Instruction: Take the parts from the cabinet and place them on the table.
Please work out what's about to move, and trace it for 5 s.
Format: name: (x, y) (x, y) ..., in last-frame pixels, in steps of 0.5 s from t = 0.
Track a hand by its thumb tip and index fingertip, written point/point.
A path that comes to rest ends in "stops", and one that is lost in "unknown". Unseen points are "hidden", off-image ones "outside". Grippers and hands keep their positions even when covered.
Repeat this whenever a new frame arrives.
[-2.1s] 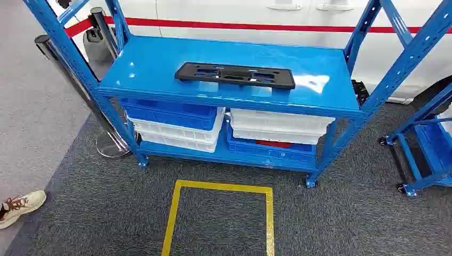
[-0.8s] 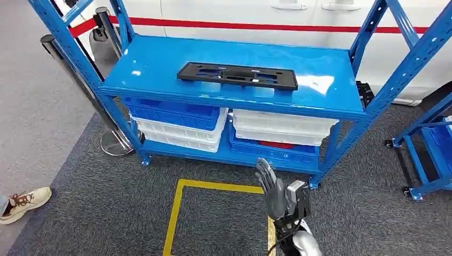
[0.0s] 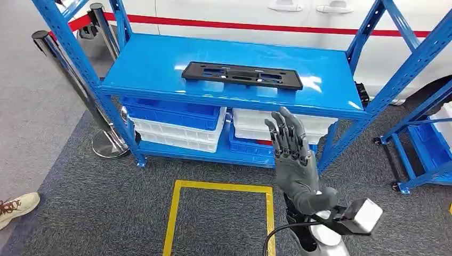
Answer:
black license plate holder: (242, 75) (237, 77) (238, 84) (238, 95) (245, 109) (248, 125) (251, 134) (248, 137) (247, 138) stops
right robot hand: (333, 192)/(283, 107) (333, 212)/(273, 113) (319, 212)/(257, 117) (314, 210)/(253, 119) (309, 209)/(249, 120) (285, 210)/(239, 126) (224, 206)/(213, 135) (190, 185)/(189, 134) (189, 174)/(167, 141) (195, 170)/(173, 137) (199, 164)/(176, 133)

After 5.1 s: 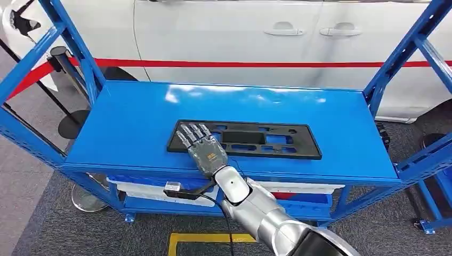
black license plate holder: (244, 139) (237, 137) (248, 133) (251, 120) (223, 89) (248, 126) (254, 154) (260, 168) (265, 208) (261, 235) (248, 241)
right robot hand: (200, 163)/(177, 132) (223, 155)/(217, 123) (238, 149)/(239, 124) (242, 138)/(249, 122) (221, 123)/(241, 114) (239, 177)/(257, 150) (237, 225)/(240, 168) (239, 236)/(240, 186) (242, 245)/(244, 202) outside (236, 251)/(223, 199)

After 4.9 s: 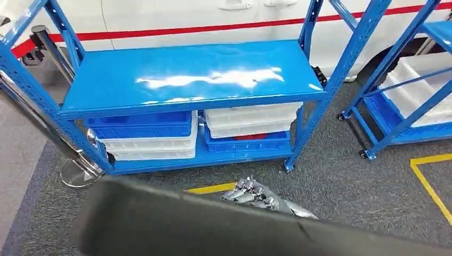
black license plate holder: (247, 240) (249, 245) (251, 249) (257, 227) (262, 205) (263, 184) (253, 202) (234, 184) (233, 178) (253, 172) (255, 172)
right robot hand: (237, 251)/(223, 197) (235, 253)/(222, 206) (233, 255)/(220, 214) (236, 252)/(229, 211) (239, 250)/(237, 208) (242, 247)/(245, 203) (233, 249)/(238, 212) (220, 226)/(233, 196) (219, 227)/(233, 192) (232, 233)/(232, 185) (235, 234)/(228, 184)

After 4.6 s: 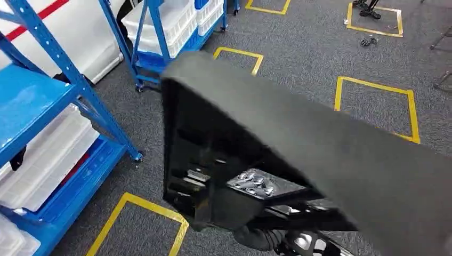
black license plate holder: (258, 171) (254, 172) (251, 173) (252, 164) (244, 158) (229, 156) (208, 158) (210, 146) (215, 143) (217, 142) (210, 145)
right robot hand: (235, 234)/(232, 184) (235, 234)/(227, 185) (234, 234)/(223, 185) (233, 228)/(227, 179) (230, 221)/(230, 174) (224, 215)/(231, 172) (213, 212)/(228, 178) (212, 209)/(225, 168) (217, 202)/(237, 168) stops

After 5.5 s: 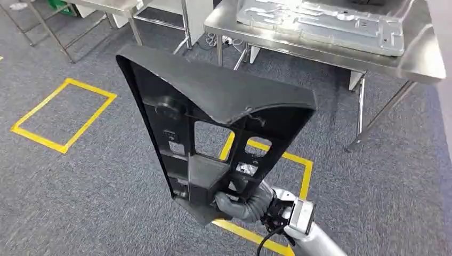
right robot hand: (217, 195)/(238, 167) (218, 195)/(240, 166) (217, 196)/(238, 167) (216, 199)/(235, 171) (214, 198)/(234, 172) (214, 199)/(234, 173) (215, 200)/(234, 173) (216, 201)/(235, 173) (217, 200)/(235, 173) (218, 198)/(236, 173) (222, 198)/(242, 176)

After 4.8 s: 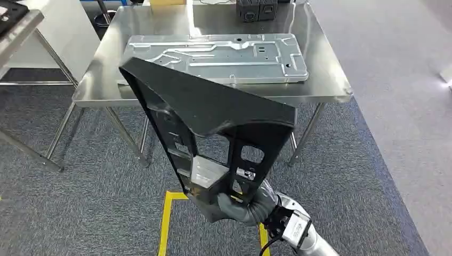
black license plate holder: (210, 147) (218, 151) (214, 149) (206, 131) (198, 113) (212, 118) (226, 124) (239, 127) stops
right robot hand: (220, 196)/(238, 172) (224, 200)/(244, 180) (228, 196)/(244, 175) (236, 178)/(246, 152) (244, 160)/(247, 129) (237, 152)/(239, 126) (230, 145)/(230, 123) (229, 143)/(225, 112) (220, 126)/(224, 84) (294, 125)/(333, 66) (400, 168)/(440, 158)

